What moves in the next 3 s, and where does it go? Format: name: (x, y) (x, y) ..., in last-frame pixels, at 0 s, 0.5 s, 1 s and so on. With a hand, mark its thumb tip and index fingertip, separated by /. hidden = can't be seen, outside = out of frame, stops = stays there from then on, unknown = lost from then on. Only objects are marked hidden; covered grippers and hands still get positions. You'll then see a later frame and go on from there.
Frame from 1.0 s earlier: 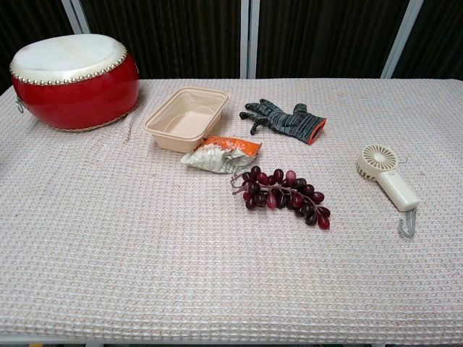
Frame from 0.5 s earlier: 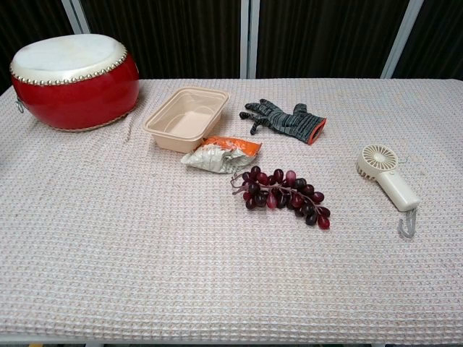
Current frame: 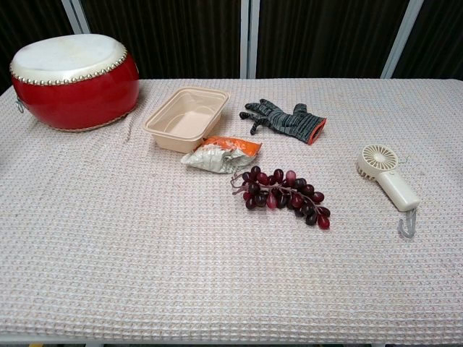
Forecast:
black robot hand: outside (462, 145)/(445, 104) (452, 192)/(404, 154) (435, 206)/(389, 170) (434, 212)/(390, 172) (438, 209)/(394, 170) outside

